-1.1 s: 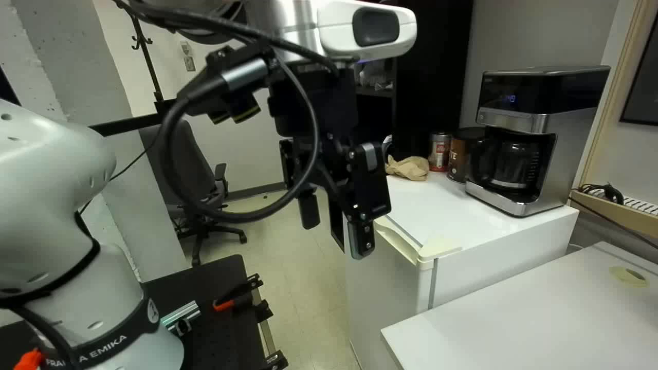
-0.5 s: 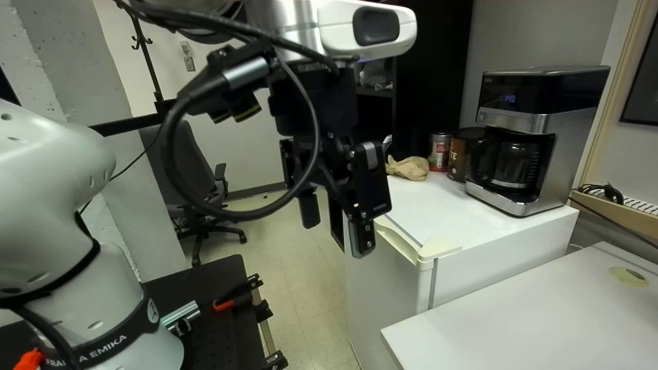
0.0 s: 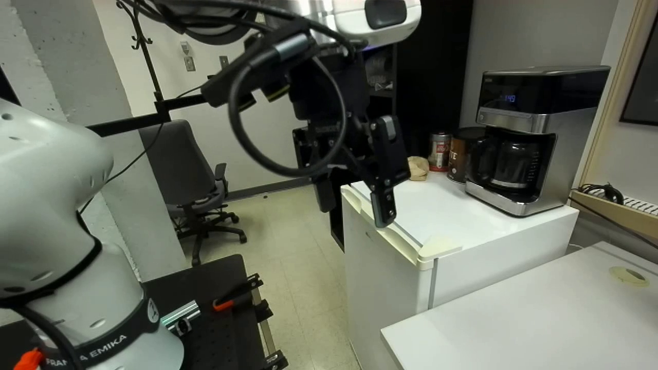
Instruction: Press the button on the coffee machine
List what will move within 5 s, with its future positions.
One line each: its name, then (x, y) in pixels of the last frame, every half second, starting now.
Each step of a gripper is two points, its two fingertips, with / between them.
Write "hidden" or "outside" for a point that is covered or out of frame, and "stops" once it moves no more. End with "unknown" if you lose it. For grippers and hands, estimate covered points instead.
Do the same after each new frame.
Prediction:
gripper: (384, 228)/(331, 214) (429, 184)/(370, 190) (469, 146)/(412, 171) (501, 120)/(456, 154) (500, 124)/(485, 140) (488, 123)/(488, 123) (485, 109)/(485, 110) (472, 112)/(472, 112) (469, 114)/(468, 115) (475, 116)/(475, 117) (481, 118)/(480, 118)

